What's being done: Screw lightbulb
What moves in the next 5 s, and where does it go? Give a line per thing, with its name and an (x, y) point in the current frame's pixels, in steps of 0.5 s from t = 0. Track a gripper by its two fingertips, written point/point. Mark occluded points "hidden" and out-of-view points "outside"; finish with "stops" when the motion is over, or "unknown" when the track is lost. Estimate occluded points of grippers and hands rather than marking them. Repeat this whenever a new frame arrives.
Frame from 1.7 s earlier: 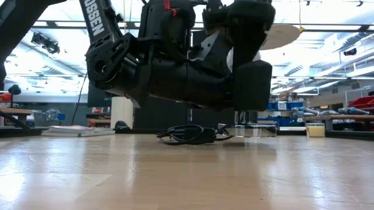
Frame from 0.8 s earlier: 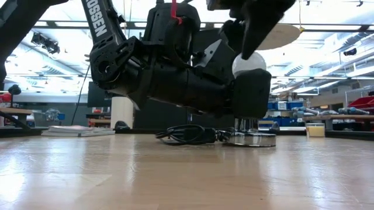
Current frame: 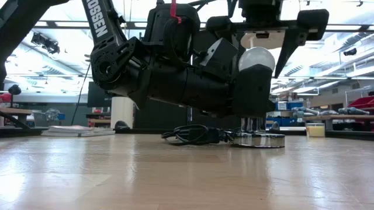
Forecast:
white lightbulb: (257, 70) (260, 69) (260, 68) (257, 67) (251, 68) (246, 68) (246, 68) (250, 68) (261, 67) (268, 66) (270, 66)
chrome lamp base: (257, 126) (259, 126) (260, 126) (258, 126) (253, 125) (246, 122) (247, 122) (251, 123) (264, 126) (271, 127) (273, 127)
coiled black power cord: (195, 135) (197, 135) (197, 135) (196, 135) (192, 135) (186, 135) (186, 135) (189, 135) (201, 135) (208, 136) (210, 136)
robot's left gripper: (258, 109)/(272, 108) (264, 109)/(277, 108) (264, 108)/(277, 108) (262, 108)/(276, 107) (252, 107)/(266, 106) (245, 105)/(260, 104) (245, 105)/(260, 104) (248, 105)/(263, 104) (268, 108)/(281, 107) (280, 110)/(291, 108) (279, 111)/(290, 109)
robot's right gripper: (275, 78)/(232, 74) (281, 86)/(235, 83) (274, 85)/(242, 83) (272, 83)/(242, 84) (253, 81)/(240, 86) (237, 80)/(245, 87) (239, 80)/(241, 87) (248, 76)/(231, 85) (282, 81)/(236, 82) (290, 83)/(241, 81) (291, 82)/(243, 82)

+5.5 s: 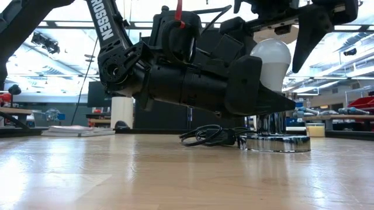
white lightbulb: (270, 66) (269, 66) (266, 67) (265, 67) (265, 68) (265, 68) (265, 68) (265, 68) stops
chrome lamp base: (273, 127) (272, 127) (269, 127) (269, 127) (268, 127) (269, 127) (269, 127) (268, 126) (266, 125) stops
robot's left gripper: (279, 112)/(290, 110) (277, 112)/(290, 112) (258, 106)/(271, 105) (259, 108)/(269, 107) (259, 108)/(268, 107) (260, 108)/(269, 107) (260, 108)/(269, 107) (257, 108)/(267, 105) stops
robot's right gripper: (294, 71)/(247, 75) (293, 70)/(246, 72) (289, 71)/(244, 72) (283, 69)/(238, 70) (283, 71)/(239, 71) (286, 75)/(238, 72) (279, 74)/(244, 73) (274, 73)/(247, 76) (260, 72)/(254, 79) (251, 73)/(256, 81) (256, 69)/(246, 79)

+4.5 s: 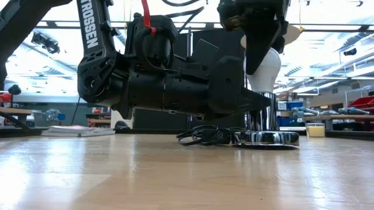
white lightbulb: (262, 68) (262, 69) (262, 69) (260, 71) (259, 72) (259, 71) (257, 74) (262, 71) stops
robot's right gripper: (251, 73)/(256, 81) (256, 69)/(246, 79) (273, 73)/(249, 81) (335, 62)/(299, 81) (282, 79)/(259, 83) (284, 76)/(260, 82) (345, 60)/(304, 76) (304, 76)/(277, 79) (310, 70)/(281, 80) (330, 72)/(297, 77) (279, 77)/(257, 82)

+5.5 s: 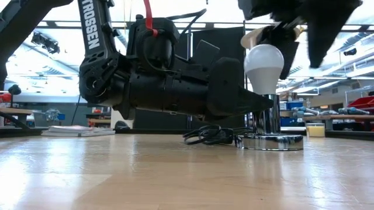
robot's right gripper: (316, 66)/(285, 79) (307, 77)/(278, 81) (287, 74)/(254, 80) (288, 75)/(249, 80) (295, 71)/(243, 74) (289, 86)/(240, 86) (288, 87)/(253, 89) (282, 85)/(254, 90) (258, 87)/(253, 92) (251, 88)/(254, 93) (275, 88)/(259, 94)

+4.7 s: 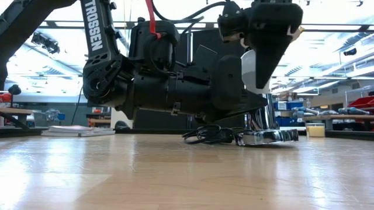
white lightbulb: (258, 71) (260, 74) (265, 71) (266, 70) (266, 70) (266, 70) (266, 70) (262, 70) (258, 72) (254, 71) (253, 72)
robot's left gripper: (252, 109)/(262, 104) (254, 111)/(264, 108) (259, 110)/(268, 108) (260, 110)/(269, 108) (260, 110)/(269, 107) (260, 110)/(269, 107) (260, 109)/(269, 107) (258, 108)/(267, 104) (252, 105)/(262, 100) stops
robot's right gripper: (260, 87)/(256, 94) (273, 80)/(249, 86) (282, 81)/(236, 79) (288, 84)/(240, 84) (285, 84)/(239, 85) (286, 91)/(242, 92) (275, 92)/(247, 93) (263, 91)/(251, 95) (245, 91)/(260, 96) (245, 89)/(260, 96) (265, 72)/(244, 80)

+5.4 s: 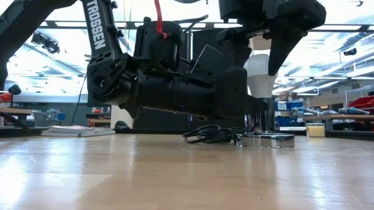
white lightbulb: (260, 76) (261, 76) (262, 76) (263, 76) (263, 76) (264, 76) (264, 76) (264, 75) (268, 75) (266, 75) (262, 76)
robot's left gripper: (254, 111)/(264, 109) (255, 109)/(269, 106) (258, 108)/(270, 105) (259, 108)/(270, 106) (260, 108)/(271, 105) (260, 108)/(271, 105) (260, 107)/(271, 105) (259, 109)/(271, 107) (259, 109)/(271, 107) (258, 110)/(270, 107) (256, 110)/(268, 108)
robot's right gripper: (270, 75)/(239, 78) (271, 76)/(239, 79) (271, 76)/(239, 79) (279, 76)/(238, 76) (286, 87)/(243, 87) (275, 92)/(233, 87) (273, 91)/(243, 89) (275, 89)/(249, 90) (264, 84)/(258, 90) (253, 86)/(266, 92) (251, 88)/(264, 93)

